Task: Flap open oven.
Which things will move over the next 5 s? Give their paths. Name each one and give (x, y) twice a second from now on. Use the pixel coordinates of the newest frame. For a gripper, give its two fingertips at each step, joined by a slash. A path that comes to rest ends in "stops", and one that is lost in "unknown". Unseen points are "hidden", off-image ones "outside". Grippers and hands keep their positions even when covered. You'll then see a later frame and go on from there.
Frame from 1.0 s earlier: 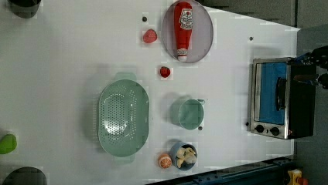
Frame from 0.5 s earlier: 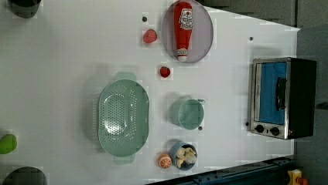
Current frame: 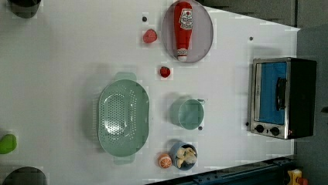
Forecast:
blue oven door with black handle: (272, 94) (272, 94) (272, 94) (272, 94) (272, 94) (272, 94) (272, 94) (272, 94) (269, 93) (266, 93) (250, 92)
robot gripper: (321, 110)/(324, 112) (305, 115)/(308, 119) (295, 104)/(297, 108) (290, 99)/(292, 102) (287, 97)/(289, 100) (285, 95)/(286, 98) (282, 93)/(284, 96) (280, 92)/(281, 94) (273, 91)/(274, 94) (263, 90)/(264, 93) (236, 92)/(237, 95)

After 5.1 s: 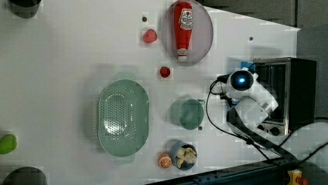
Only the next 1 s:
robot gripper: (230, 92)/(231, 95) (228, 90)/(229, 94) (221, 86)/(225, 88)

